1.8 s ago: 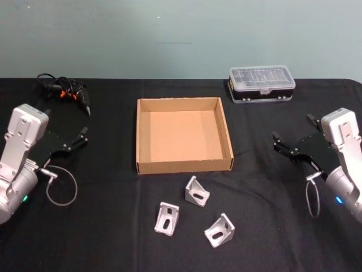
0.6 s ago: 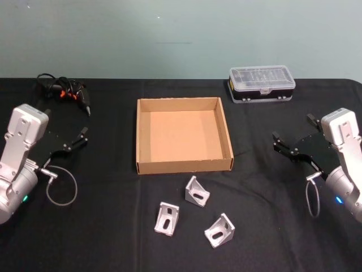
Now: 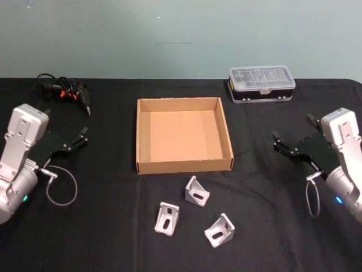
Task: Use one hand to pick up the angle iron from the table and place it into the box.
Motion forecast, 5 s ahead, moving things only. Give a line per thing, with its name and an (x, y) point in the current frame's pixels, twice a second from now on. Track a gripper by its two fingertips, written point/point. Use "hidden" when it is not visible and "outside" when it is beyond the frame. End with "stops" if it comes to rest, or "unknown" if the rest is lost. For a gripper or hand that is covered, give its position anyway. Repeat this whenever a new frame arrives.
silver angle bracket: (220, 231) (220, 231) (220, 231) (220, 231) (220, 231) (220, 231) (220, 231) (220, 232) (219, 235) (219, 227) (212, 192)
robot's right gripper: (276, 135)/(309, 118) (277, 134)/(310, 116) (269, 137)/(300, 117) (239, 182)/(262, 161) (228, 210)/(249, 190) (220, 237)/(240, 214) (217, 232)/(237, 209) (216, 228)/(230, 210) (221, 225)/(226, 220) (222, 224)/(224, 221) (224, 175)/(226, 172)

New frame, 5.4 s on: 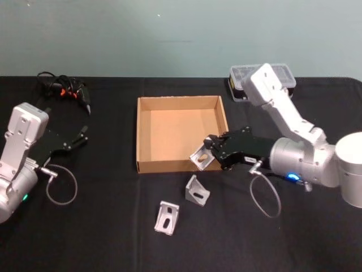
silver angle bracket: (204, 154) (202, 141) (207, 141) (209, 142) (212, 144) stops
robot's right gripper: (208, 144)/(210, 141) (205, 130)/(207, 128) (210, 130)/(213, 127) (212, 131)/(214, 128) (205, 132)/(217, 121) (201, 140)/(223, 116) (206, 190)/(226, 161) (205, 215)/(222, 186) (196, 208)/(214, 181) (191, 202)/(208, 175) (186, 201)/(203, 175)

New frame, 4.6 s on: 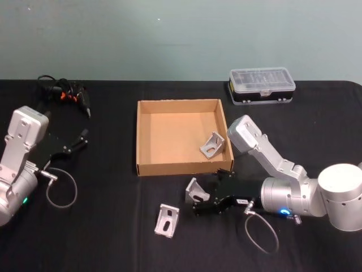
silver angle bracket: (196, 192) (196, 192) (196, 192) (197, 190) (202, 165) (200, 129) (188, 130) (182, 139) (181, 146) stops
robot's right gripper: (189, 202)/(207, 175) (185, 201)/(202, 174) (185, 198)/(198, 177) (187, 193)/(195, 181) (192, 168)/(201, 156) (192, 129)/(202, 118) (178, 132)/(188, 122) (172, 140)/(182, 131) (171, 144)/(186, 128) (176, 136)/(199, 113) (172, 165)/(192, 135)

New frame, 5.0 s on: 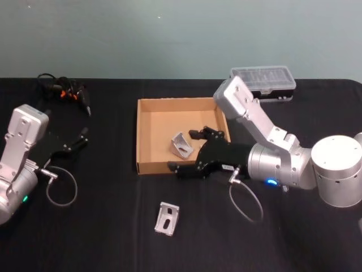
silver angle bracket: (167, 219) (167, 219) (167, 219) (167, 219) (167, 219) (167, 220) (167, 220) (173, 185) (184, 148) (196, 112) (196, 115)
robot's right gripper: (172, 165)/(192, 135) (166, 197)/(184, 165) (160, 215)/(177, 184) (158, 217)/(175, 188) (157, 219)/(173, 192) (160, 214)/(169, 200) (165, 208)/(167, 205) (172, 176)/(174, 173) (191, 119)/(194, 117) (198, 104)/(200, 102) (198, 107)/(200, 105)

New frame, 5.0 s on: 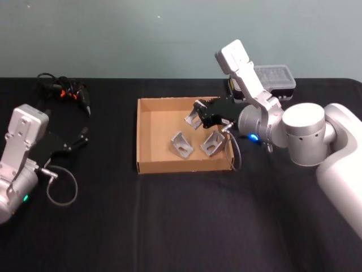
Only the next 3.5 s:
silver angle bracket: (196, 115) (195, 122) (196, 128) stops
robot's right gripper: (198, 107)/(200, 105) (195, 113)/(198, 111) (196, 119)/(199, 116) (193, 117)/(207, 106) (207, 118)/(234, 97) (241, 131)/(271, 111) (248, 135)/(279, 118) (247, 135)/(278, 117)

